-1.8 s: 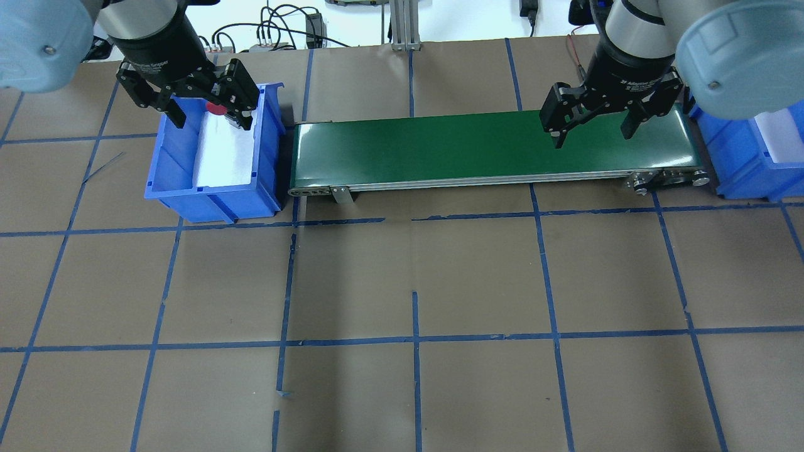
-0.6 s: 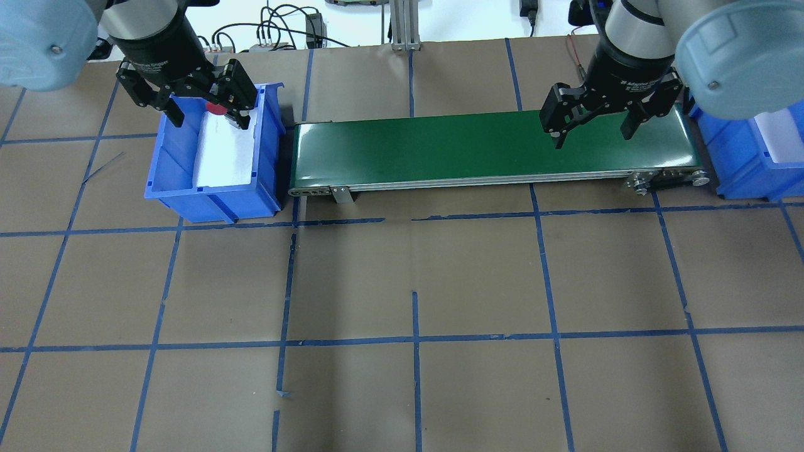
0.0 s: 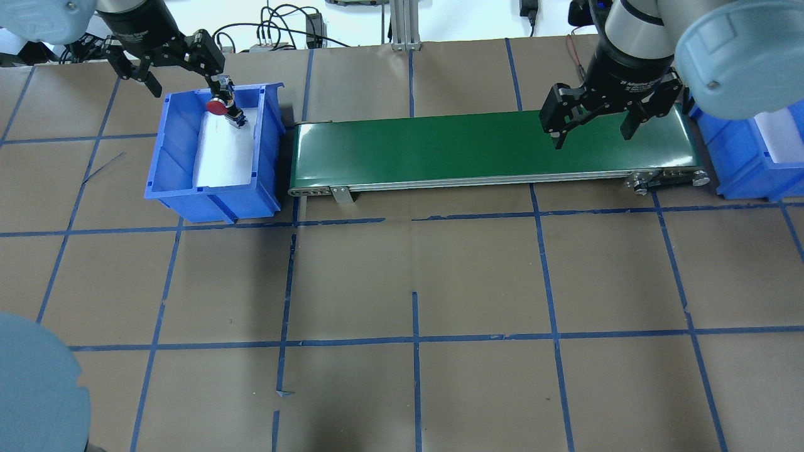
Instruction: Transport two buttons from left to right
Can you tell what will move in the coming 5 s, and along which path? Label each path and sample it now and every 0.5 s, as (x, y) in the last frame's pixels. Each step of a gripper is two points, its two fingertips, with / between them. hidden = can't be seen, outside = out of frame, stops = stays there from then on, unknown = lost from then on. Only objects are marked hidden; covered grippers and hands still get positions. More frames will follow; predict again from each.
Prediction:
red push button: (219, 98) (219, 98) (219, 98) (219, 98) (219, 98) (219, 97) (214, 86) (212, 71) (255, 69) (305, 85) (333, 107)
robot's left gripper: (163, 95)/(216, 92) (174, 65)/(222, 61) (192, 76)/(236, 73) (198, 86)/(241, 84) (202, 91)/(243, 89) (207, 93)/(241, 92) (210, 80)/(229, 79) (201, 65)/(221, 65) (244, 62)/(265, 61) (311, 88)/(331, 87) (335, 112)/(354, 110)

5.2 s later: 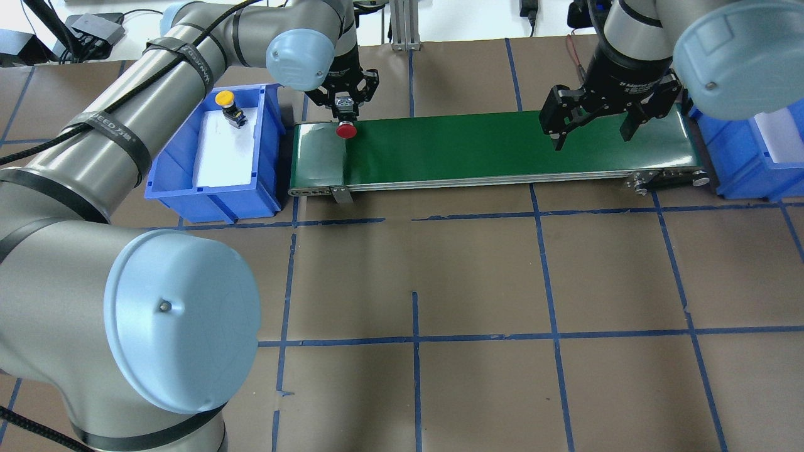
red push button: (344, 118) (352, 129) (358, 129) (364, 128) (369, 128) (375, 127) (380, 127) (387, 127) (393, 127) (397, 127) (401, 127)
robot's left gripper: (336, 114)/(355, 112) (315, 111)/(359, 107) (265, 89)/(315, 85) (178, 75)/(232, 69) (164, 57)/(218, 54) (162, 53)/(217, 52) (166, 56)/(220, 56) (165, 58)/(219, 58) (160, 59)/(216, 60) (156, 66)/(210, 69) (173, 66)/(222, 69)
robot's right gripper: (559, 145)/(622, 137) (558, 145)/(621, 137) (562, 145)/(625, 136) (561, 145)/(625, 136) (562, 145)/(625, 136) (562, 136)/(625, 127) (562, 134)/(625, 125) (562, 135)/(625, 125) (561, 135)/(625, 125) (554, 127)/(616, 118) (542, 118)/(601, 112)

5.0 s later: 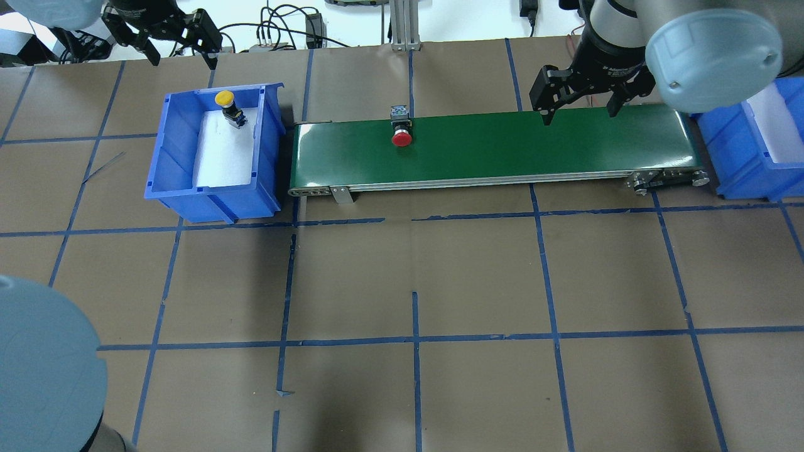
red push button: (401, 127) (409, 126) (415, 126) (422, 126) (427, 124) (434, 124) (469, 113) (503, 103) (579, 88) (692, 82) (775, 91)
yellow push button: (231, 109) (231, 109) (231, 109) (231, 109) (231, 109) (231, 110) (233, 124) (234, 139) stops
robot's left gripper: (171, 65)/(221, 68) (194, 82)/(238, 85) (203, 88)/(245, 91) (209, 93)/(250, 96) (213, 96)/(253, 98) (209, 97)/(249, 100) (214, 97)/(243, 99) (223, 93)/(235, 93) (213, 79)/(224, 80) (202, 93)/(235, 95) (190, 102)/(234, 100)
robot's right gripper: (543, 118)/(602, 112) (526, 111)/(581, 107) (453, 94)/(502, 94) (424, 99)/(469, 98) (413, 99)/(456, 95) (415, 107)/(457, 104) (429, 111)/(448, 109) (462, 98)/(481, 96) (569, 73)/(589, 69) (683, 66)/(703, 60) (777, 79)/(797, 73)

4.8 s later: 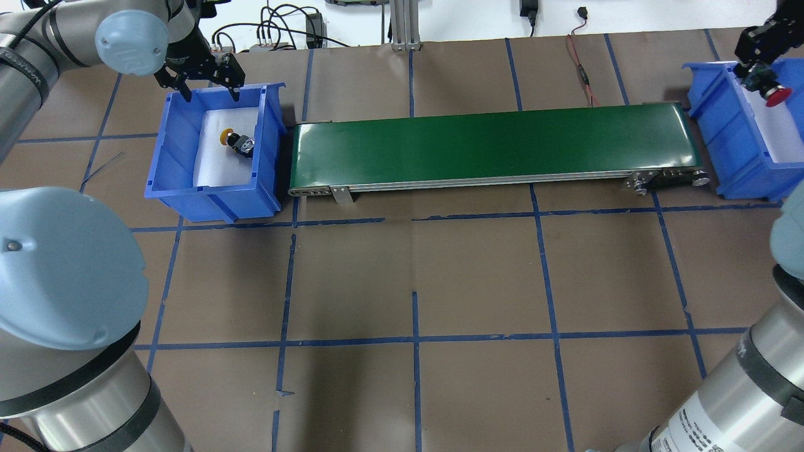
red push button: (769, 85) (789, 101) (798, 117) (789, 130) (784, 135) (779, 139) (773, 143) stops
robot's left gripper: (192, 99)/(236, 99) (181, 97)/(227, 96) (185, 91)/(227, 101) (190, 82)/(219, 107) (206, 100)/(227, 129) (216, 105)/(228, 137) (227, 115)/(237, 147) (229, 114)/(238, 148) (234, 114)/(239, 149) (233, 122)/(238, 156) (236, 123)/(241, 158)
robot's right gripper: (749, 72)/(769, 66) (799, 92)/outside (785, 104)/outside (769, 117)/(787, 113) (762, 123)/(779, 119) (760, 125)/(776, 121) (756, 128)/(775, 124) (766, 119)/(786, 114) (801, 76)/outside (689, 36)/(717, 24) (561, 38)/(605, 28)

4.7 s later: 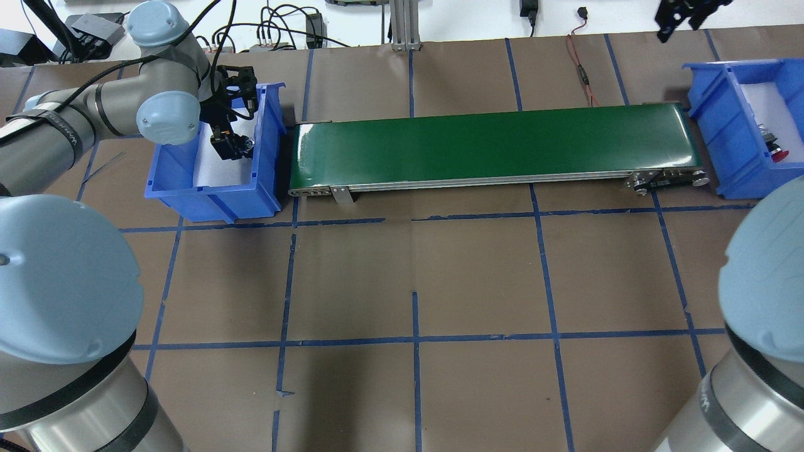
yellow push button: (237, 142) (237, 142) (237, 142) (237, 138) (233, 133) (215, 115) (204, 102) (240, 106) (283, 115) (318, 126) (333, 143)
robot's left gripper: (234, 123)/(238, 157) (237, 124)/(242, 158) (240, 123)/(245, 156) (242, 129)/(245, 151) (234, 122)/(237, 138) (216, 104)/(220, 122) (206, 92)/(214, 111) (249, 94)/(259, 112) (292, 105)/(302, 122) (320, 113)/(331, 129) (310, 103)/(336, 134)
robot's right gripper: (632, 37)/(665, 25) (534, 40)/(580, 34) (530, 68)/(587, 63) (542, 97)/(604, 91) (548, 114)/(612, 108) (555, 128)/(620, 121) (557, 128)/(624, 121) (558, 133)/(624, 126) (557, 142)/(624, 135) stops

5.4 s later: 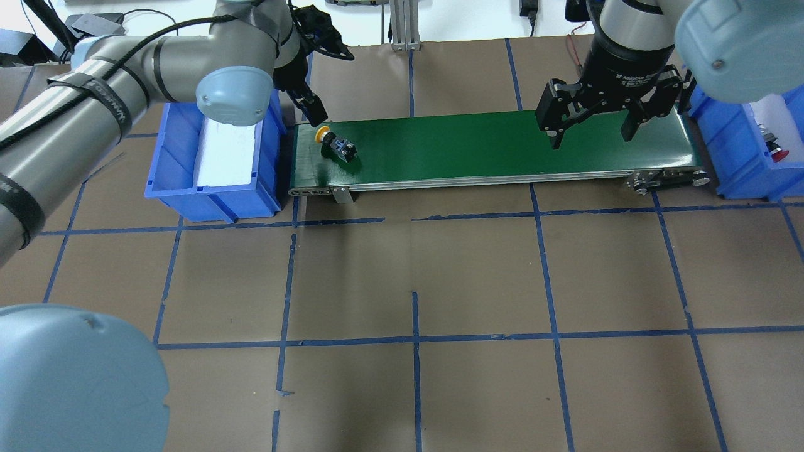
yellow push button: (337, 143) (346, 142) (353, 142) (359, 142) (365, 142) (373, 141) (379, 141) (386, 140) (393, 139) (399, 139) (406, 139)
robot's left gripper: (282, 87)/(311, 119) (235, 74)/(273, 100) (179, 87)/(228, 99) (144, 133)/(202, 132) (147, 129)/(204, 126) (144, 128)/(203, 125) (128, 125)/(190, 125) (143, 119)/(204, 120) (155, 114)/(215, 113) stops
robot's right gripper: (556, 144)/(622, 137) (556, 145)/(622, 138) (556, 147)/(621, 139) (556, 151)/(619, 138) (554, 153)/(616, 139) (553, 147)/(617, 137) (552, 143)/(617, 138) (552, 144)/(617, 139) (552, 144)/(617, 138) (545, 138)/(606, 127) (520, 144)/(574, 129)

